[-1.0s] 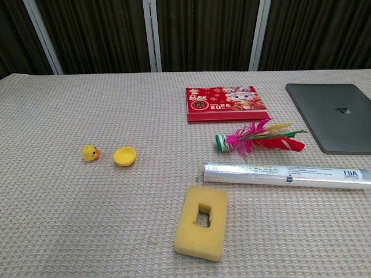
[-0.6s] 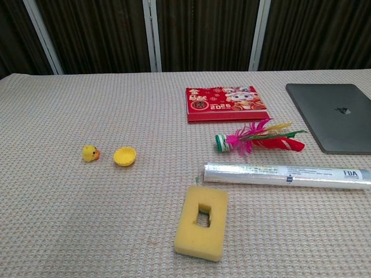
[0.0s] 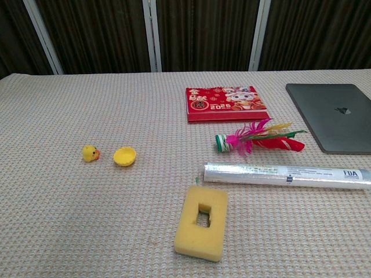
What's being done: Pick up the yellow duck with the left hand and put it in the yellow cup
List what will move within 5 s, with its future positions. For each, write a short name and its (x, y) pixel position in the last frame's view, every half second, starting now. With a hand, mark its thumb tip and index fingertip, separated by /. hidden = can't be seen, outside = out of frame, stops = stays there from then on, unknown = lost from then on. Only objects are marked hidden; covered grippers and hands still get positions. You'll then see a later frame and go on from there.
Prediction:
left robot hand: outside outside outside (0, 152)/(18, 114) (37, 167)/(52, 133) (55, 157)/(64, 137) (73, 152)/(80, 135) (90, 156)/(97, 140) (88, 158)/(94, 144) (91, 157)/(95, 147) (88, 154)/(91, 144)

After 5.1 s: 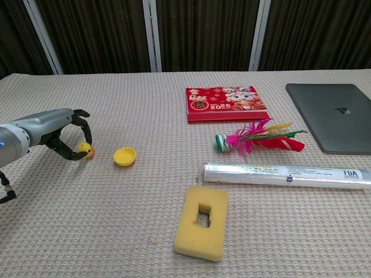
yellow rubber duck: (85, 151) (90, 131) (110, 127) (120, 140) (114, 146) (121, 148) (122, 151) (123, 153) stops
left robot hand: (87, 153)/(90, 144) (92, 134)/(95, 125) (112, 131)/(115, 121) (123, 144)/(126, 134) (116, 150)/(119, 140) (124, 151)/(127, 141) (125, 154)/(128, 144) (125, 158)/(128, 145) (125, 161)/(128, 144) outside outside

